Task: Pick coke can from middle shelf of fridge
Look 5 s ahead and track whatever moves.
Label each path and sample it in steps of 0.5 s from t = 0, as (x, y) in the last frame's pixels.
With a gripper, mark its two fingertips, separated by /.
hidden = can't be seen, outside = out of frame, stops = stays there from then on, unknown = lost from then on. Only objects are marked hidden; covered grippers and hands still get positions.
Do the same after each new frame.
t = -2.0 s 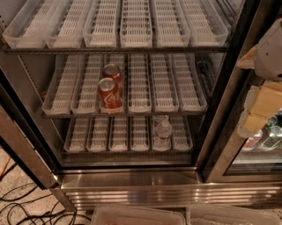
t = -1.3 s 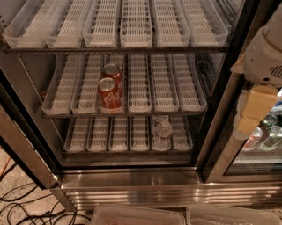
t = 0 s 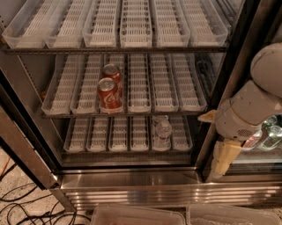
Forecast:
robot gripper with yellow fingers: (198, 118)/(215, 177) (183, 116)/(203, 175) (173, 112)/(193, 173) (166, 118)/(177, 178) (159, 123)/(162, 184) (147, 125)/(135, 186) (139, 120)/(115, 178) (136, 114)/(102, 170) (136, 111)/(97, 164) (136, 110)/(92, 159) (132, 109)/(84, 154)

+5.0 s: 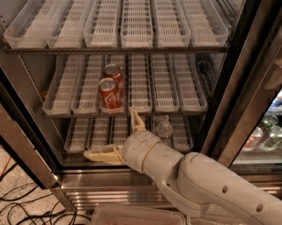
robot gripper with yellow fingers: (132, 109)/(84, 154) (133, 108)/(86, 151) (135, 107)/(87, 148) (140, 108)/(91, 146) (145, 107)/(95, 142) (137, 108)/(99, 135) (130, 110)/(104, 129) (128, 105)/(102, 124) (125, 99)/(100, 119) (121, 93)/(97, 112) (119, 89)/(96, 109)

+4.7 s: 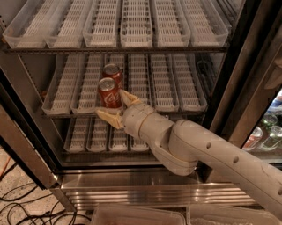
red Coca-Cola can: (110, 95) (110, 95) (110, 95) (110, 95) (109, 94) (109, 94) (109, 94) (109, 94) (108, 95) (106, 97) (104, 100)
robot gripper with yellow fingers: (120, 91)/(96, 110) (119, 88)/(96, 108) (119, 86)/(95, 105) (118, 84)/(95, 103) (117, 83)/(94, 101) (116, 83)/(94, 99) (116, 85)/(95, 99) (117, 85)/(95, 99) (115, 86)/(94, 102) (113, 88)/(92, 107) (110, 91)/(90, 112)

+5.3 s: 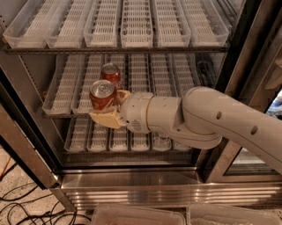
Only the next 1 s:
red Coca-Cola can: (104, 99) (109, 110) (118, 122)
robot gripper with yellow fingers: (110, 91)/(89, 113) (114, 100)/(95, 124) (122, 110)/(105, 139)

